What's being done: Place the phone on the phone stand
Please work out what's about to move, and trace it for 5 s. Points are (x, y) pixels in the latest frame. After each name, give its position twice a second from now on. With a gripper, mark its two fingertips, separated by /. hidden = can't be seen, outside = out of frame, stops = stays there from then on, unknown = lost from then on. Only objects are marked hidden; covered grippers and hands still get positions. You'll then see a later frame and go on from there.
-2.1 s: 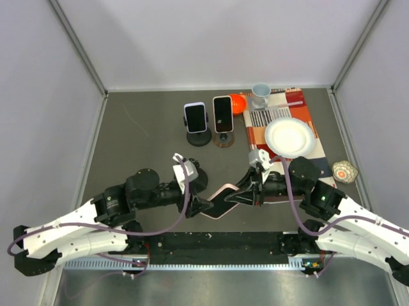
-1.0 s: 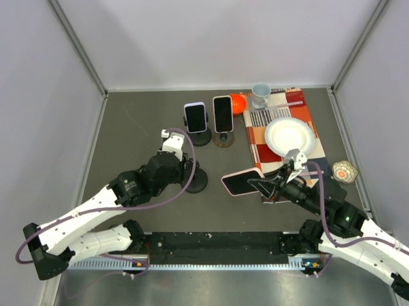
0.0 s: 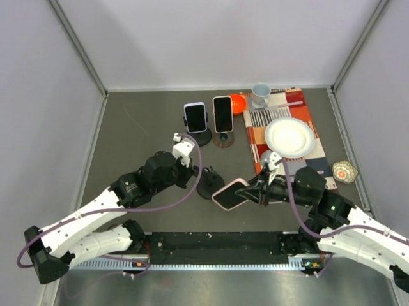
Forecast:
pink-cased phone: (231, 194) (222, 202) (222, 202) (223, 202) (221, 200) (204, 200) (196, 194) (196, 194) (196, 194) (198, 189) (200, 180)
black round-base phone stand: (208, 182) (213, 187) (214, 187) (214, 187) (215, 188) (213, 197) (213, 198) (213, 198) (213, 198) (210, 194) (207, 186)
robot's left gripper: (194, 171)/(194, 171) (201, 176)/(201, 176) (198, 175)/(204, 182) (200, 176)/(204, 180) (203, 176)/(203, 176) (200, 182)/(200, 182) (200, 183)/(200, 183) (199, 183)/(199, 183) (198, 184)/(198, 184) (193, 178)/(193, 178) (189, 173)/(189, 173)
robot's right gripper: (235, 189)/(236, 188) (223, 197)/(223, 195) (229, 194)/(229, 192) (229, 197)/(229, 195) (223, 194)/(223, 192) (204, 195)/(203, 194) (196, 191)/(196, 189) (195, 191)/(195, 189) (200, 190)/(199, 189) (202, 183)/(202, 182) (205, 174)/(206, 173)

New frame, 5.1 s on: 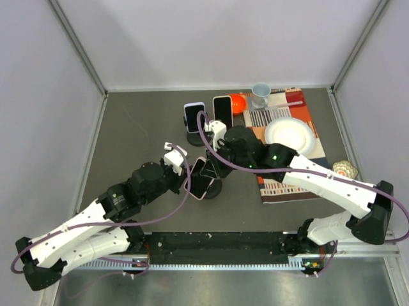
pink-cased phone: (200, 178) (191, 180) (192, 182) (195, 185) (199, 171) (203, 169) (207, 168) stops
robot's left gripper: (187, 170)/(187, 170) (180, 173)/(180, 173) (180, 176)/(180, 176) (161, 174)/(179, 185) (154, 162)/(174, 173) (176, 160)/(196, 172) (187, 161)/(202, 171) (187, 163)/(200, 170) (179, 167)/(194, 173) (195, 152)/(217, 160) (197, 152)/(220, 160)
robot's right gripper: (205, 171)/(206, 170) (194, 171)/(195, 170) (195, 172)/(196, 171) (194, 179)/(195, 178) (201, 164)/(202, 163) (206, 163)/(208, 161) (218, 182)/(227, 174) (214, 176)/(219, 170) (210, 173)/(217, 167) (234, 176)/(248, 166) (239, 180)/(255, 170)

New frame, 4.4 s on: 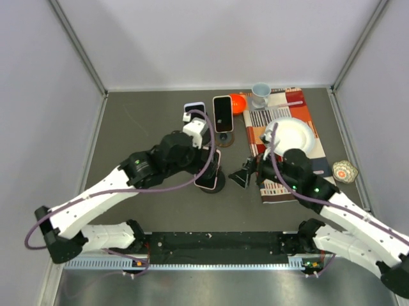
pink-cased phone: (208, 168) (208, 168) (208, 168) (208, 168) (202, 167) (172, 157) (161, 132) (159, 121) (160, 118) stops
black round-base phone stand: (211, 177) (211, 177) (211, 177) (212, 177) (205, 175) (173, 166) (163, 144) (163, 135) (166, 132) (167, 131) (167, 129)
robot's left gripper: (194, 156)/(215, 165) (196, 152)/(219, 159) (198, 153)/(221, 159) (200, 156)/(221, 160) (196, 157)/(216, 160) (152, 147)/(173, 146) (144, 117)/(164, 116) (150, 111)/(168, 111) (151, 108)/(168, 107) (150, 106)/(169, 106) (144, 97)/(167, 94)
robot's right gripper: (228, 174)/(242, 165) (240, 180)/(255, 170) (238, 181)/(254, 171) (238, 182)/(254, 172) (237, 182)/(252, 172) (240, 178)/(256, 169) (245, 181)/(261, 172) (246, 183)/(262, 175) (244, 182)/(261, 175) (244, 182)/(262, 175) (249, 177)/(268, 171)

